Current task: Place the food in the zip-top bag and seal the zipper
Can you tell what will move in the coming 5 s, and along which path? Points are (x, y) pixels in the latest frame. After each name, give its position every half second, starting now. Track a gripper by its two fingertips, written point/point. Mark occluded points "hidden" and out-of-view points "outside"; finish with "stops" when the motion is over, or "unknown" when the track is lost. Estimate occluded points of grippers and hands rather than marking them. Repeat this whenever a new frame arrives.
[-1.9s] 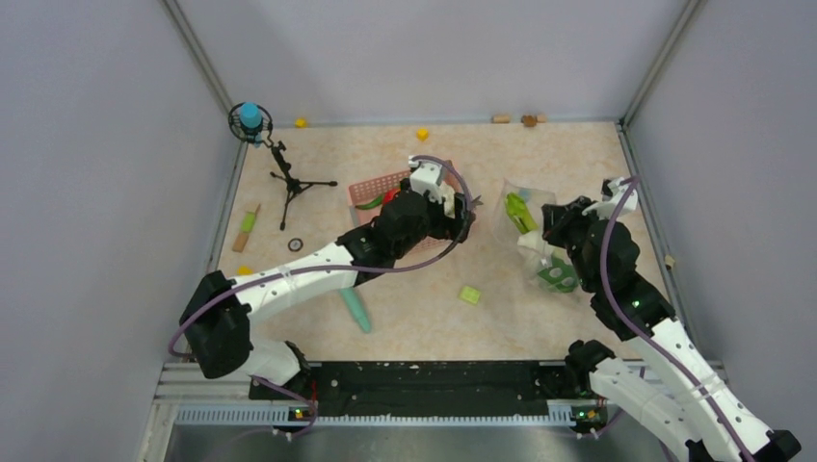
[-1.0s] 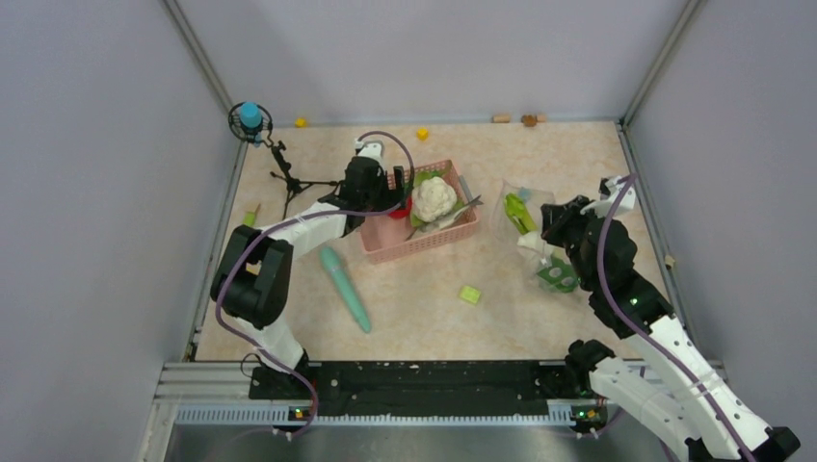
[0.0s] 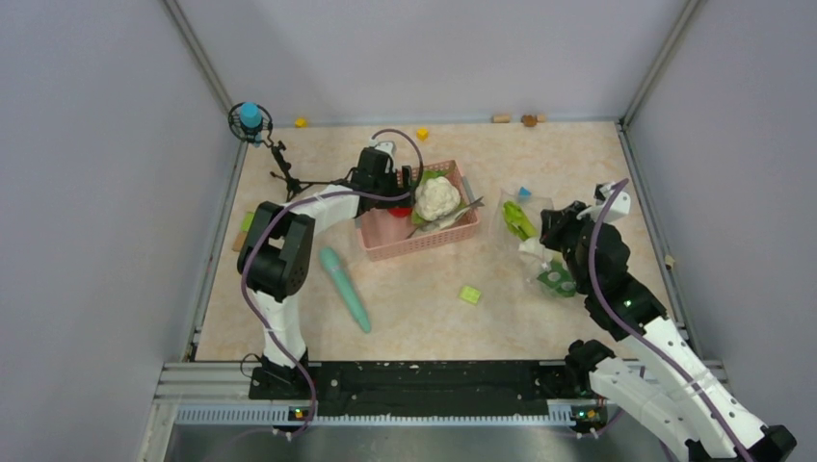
red tomato: (400, 205) (399, 207) (402, 208) (421, 199) (480, 215) (500, 226) (513, 238) (525, 248) stops
robot's left gripper: (388, 203)/(414, 201) (389, 202)/(414, 201) (376, 200)/(402, 197) (404, 195)/(429, 197) (473, 210)/(490, 226) (502, 216)/(519, 233) (507, 223)/(527, 246) (494, 216)/(515, 241) (437, 186)/(469, 199) (437, 201)/(457, 224) (449, 200)/(466, 221)

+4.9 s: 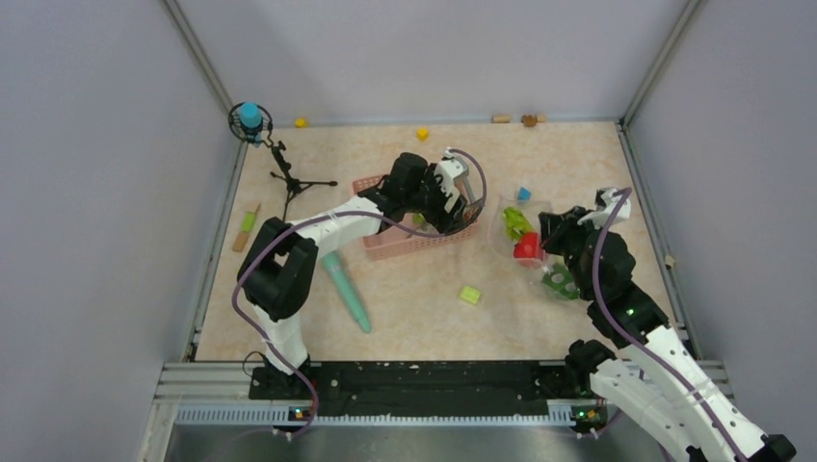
red tomato: (527, 248) (527, 248) (527, 248) (527, 248) (527, 248) (527, 248) (521, 257) (504, 262) (501, 265) (513, 262) (519, 258)
grey toy fish: (446, 218) (446, 218) (442, 216) (441, 216) (433, 212) (417, 187) (458, 195) (485, 212) (495, 234) (499, 241) (504, 236)
clear zip-top bag: (535, 248) (535, 248) (535, 248) (535, 248) (535, 248) (535, 248) (527, 256) (514, 262) (510, 261) (524, 257) (536, 254)
light green leafy vegetable: (517, 226) (517, 226) (517, 226) (517, 226) (517, 226) (517, 226) (507, 237) (486, 243) (479, 245) hidden hidden
green bok choy with white stem: (555, 274) (555, 274) (555, 274) (555, 274) (555, 274) (555, 274) (553, 279) (538, 282) (531, 283) (541, 280) (549, 276)
robot's left gripper: (447, 202)/(464, 223) (455, 200)/(472, 221) (463, 197)/(472, 208) (466, 202)/(469, 205) (461, 197)/(461, 197) (431, 142)/(431, 142) (457, 146)/(457, 146) (495, 197)/(495, 197) (498, 207)/(498, 207) (499, 211)/(499, 211) (492, 199)/(492, 199)
robot's right gripper: (543, 212)/(544, 212) (543, 212)/(544, 213) (542, 213)/(543, 213) (542, 213)/(543, 213) (543, 213)/(544, 213) (542, 213)/(543, 213) (530, 216)/(530, 217) (508, 217)/(509, 217) (508, 224)/(508, 224) (526, 219)/(526, 220) (524, 218)/(524, 219)

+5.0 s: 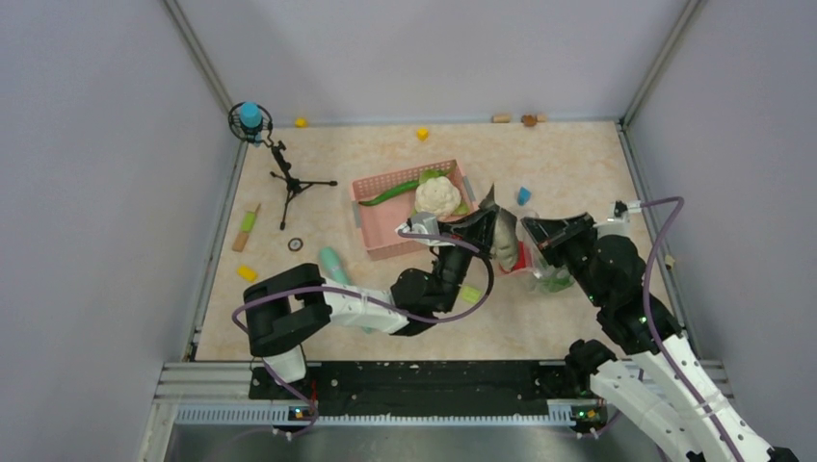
red tomato: (518, 258) (524, 255) (525, 253) (526, 252) (527, 251) (528, 252) (528, 253) (526, 252) (530, 238) (550, 228) (551, 231)
grey toy fish: (504, 236) (505, 231) (502, 232) (497, 236) (493, 239) (493, 239) (493, 239) (494, 237) (517, 214) (533, 216) (526, 226)
clear zip-top bag: (536, 254) (534, 250) (534, 249) (535, 249) (536, 249) (536, 248) (536, 248) (535, 248) (538, 227) (547, 210) (544, 211)
light green leafy vegetable: hidden hidden hidden hidden (513, 234) (513, 233) (513, 232) (513, 233) (517, 203) (529, 183) (529, 184)
green bok choy with white stem: (549, 276) (547, 275) (550, 274) (555, 274) (559, 274) (559, 274) (559, 274) (558, 274) (543, 266) (544, 254) (540, 256)
robot's left gripper: (495, 204)/(495, 204) (493, 188)/(493, 188) (499, 217)/(503, 217) (471, 222)/(507, 230) (423, 229)/(460, 237) (433, 267)/(462, 269) (451, 258)/(475, 253) (471, 254)/(489, 250) (494, 227)/(494, 227) (513, 175)/(513, 175) (515, 180)/(515, 180)
robot's right gripper: (524, 218)/(525, 219) (519, 214)/(519, 215) (527, 213)/(527, 214) (538, 210)/(538, 211) (539, 210)/(539, 211) (539, 207)/(540, 208) (541, 207)/(541, 208) (536, 209)/(536, 209) (539, 207)/(540, 207) (597, 184)/(597, 185) (574, 184)/(575, 185)

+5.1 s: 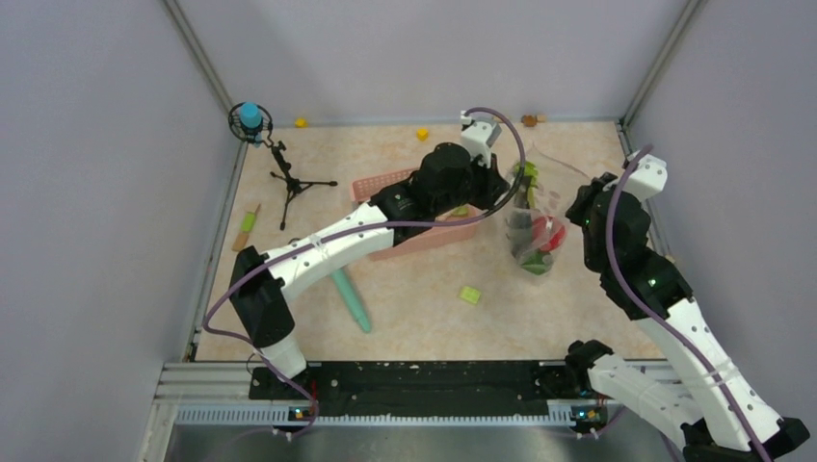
red tomato: (548, 234) (563, 256) (557, 260) (557, 260) (557, 260) (557, 260) (557, 260) (556, 260) (555, 260) (543, 257) (534, 253)
grey toy fish: (522, 227) (535, 250) (530, 258) (530, 258) (530, 258) (530, 258) (530, 258) (529, 258) (527, 260) (518, 263) (511, 265)
white cauliflower: (438, 198) hidden hidden (438, 198) (439, 199) (440, 201) (434, 199) (426, 194) (447, 195) (475, 210) (497, 223)
clear zip-top bag: (541, 213) (548, 238) (535, 244) (535, 244) (535, 244) (535, 244) (535, 244) (534, 244) (531, 248) (526, 245) (522, 242)
light green leafy vegetable: (527, 186) (529, 213) (520, 222) (520, 222) (520, 222) (520, 222) (519, 222) (516, 222) (513, 223) (509, 211) (506, 201)
green bok choy with white stem: (536, 258) (565, 281) (564, 285) (564, 285) (564, 285) (564, 285) (564, 285) (564, 285) (564, 285) (551, 280) (540, 276)
robot's left gripper: (506, 184)/(506, 184) (478, 202)/(508, 214) (414, 190)/(447, 191) (404, 196)/(433, 192) (417, 198)/(444, 192) (434, 194)/(434, 194) (422, 201)/(426, 200) (406, 194)/(411, 194) (428, 192)/(433, 194) (470, 197)/(476, 201) (483, 215)/(487, 221)
robot's right gripper: (584, 186)/(585, 186) (568, 197)/(569, 197) (548, 204)/(549, 204) (548, 204)/(549, 204) (546, 205)/(547, 205) (546, 204)/(547, 205) (546, 205)/(547, 205) (542, 205)/(542, 206) (533, 207)/(534, 207) (525, 206)/(526, 206) (516, 201)/(517, 201)

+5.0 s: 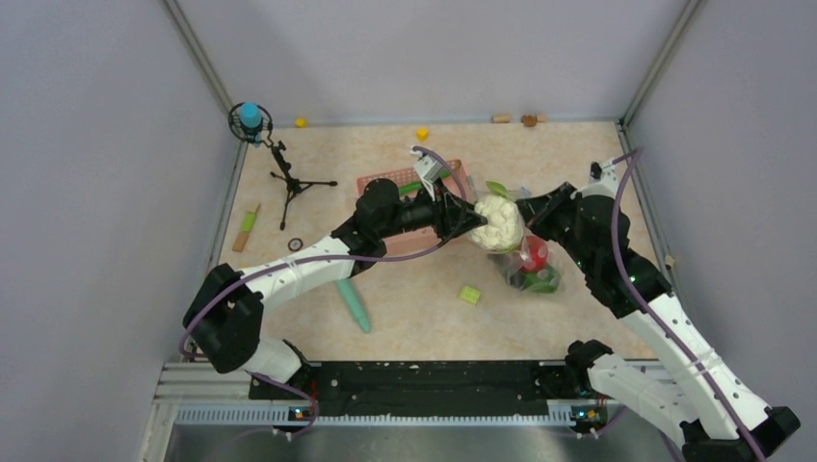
red tomato: (534, 254) (534, 246) (541, 248) hidden (545, 258) (539, 263) (549, 265) (548, 267) (549, 267) (553, 260) hidden
grey toy fish: (511, 265) (516, 261) (529, 261) hidden (534, 274) (521, 280) (525, 275) (526, 274) (526, 274) (524, 264) (496, 241)
white cauliflower: (497, 222) (500, 233) (511, 248) (519, 254) (521, 264) (512, 262) (515, 256) (512, 256) (513, 257) (523, 245) (518, 237)
clear zip-top bag: (522, 243) (523, 237) (530, 242) (532, 246) (532, 255) (523, 257) (531, 255) (530, 255) (531, 256) (531, 241) (521, 230)
light green leafy vegetable: (506, 200) (507, 211) hidden hidden hidden (500, 234) (502, 231) (501, 233) (503, 234) (518, 214) (530, 201)
green bok choy with white stem: (540, 277) (545, 265) (554, 262) (549, 264) (555, 270) (545, 285) (559, 286) (562, 286) (563, 287) (542, 278) (499, 253)
robot's left gripper: (482, 213)/(487, 219) (484, 213)/(490, 220) (495, 236)/(498, 244) (513, 243)/(516, 253) (514, 244)/(522, 257) (496, 239)/(513, 265) (466, 229)/(495, 252) (451, 230)/(476, 234) (476, 231)/(476, 231) (506, 190)/(506, 190) (530, 184)/(530, 184)
robot's right gripper: (518, 200)/(519, 201) (513, 195)/(513, 196) (509, 201)/(510, 201) (507, 204)/(508, 205) (520, 208)/(520, 209) (536, 210)/(536, 211) (539, 210)/(540, 210) (533, 212)/(534, 213) (533, 213)/(533, 213) (556, 208)/(557, 208) (565, 215)/(577, 218)

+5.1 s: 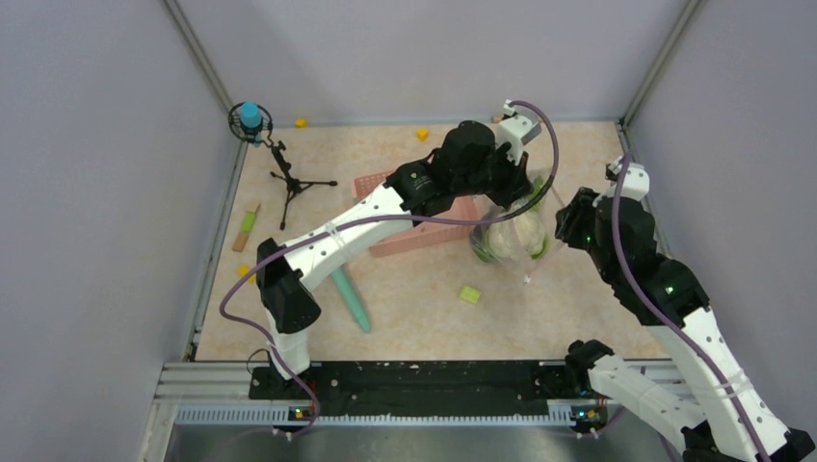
white cauliflower: (517, 235) (521, 234) (533, 231) (541, 230) (542, 233) stops
clear zip-top bag: (518, 227) (522, 227) (535, 223) (544, 221) (544, 223) stops
pink plastic basket: (419, 208) (419, 208) (419, 208) (419, 208) (419, 208) (419, 207) (418, 205) (415, 207) (409, 213) (405, 217) (403, 218)
light green leafy vegetable: (534, 198) (537, 204) (551, 199) (559, 192) (558, 194) (560, 197) stops
green bok choy with white stem: (488, 246) (493, 248) (512, 249) (522, 251) (521, 251) (522, 252) (524, 253) (525, 254) (525, 254) (525, 254) (531, 258)
robot's left gripper: (531, 189)/(531, 189) (529, 191)/(541, 204) (443, 144)/(472, 162) (415, 159)/(437, 178) (422, 167)/(437, 189) (427, 171)/(439, 187) (430, 166)/(440, 178) (429, 171)/(430, 172) (426, 182)/(428, 185) (421, 186)/(422, 189) (417, 167)/(420, 170)
robot's right gripper: (559, 212)/(574, 215) (561, 198)/(562, 198) (580, 186)/(581, 187) stops

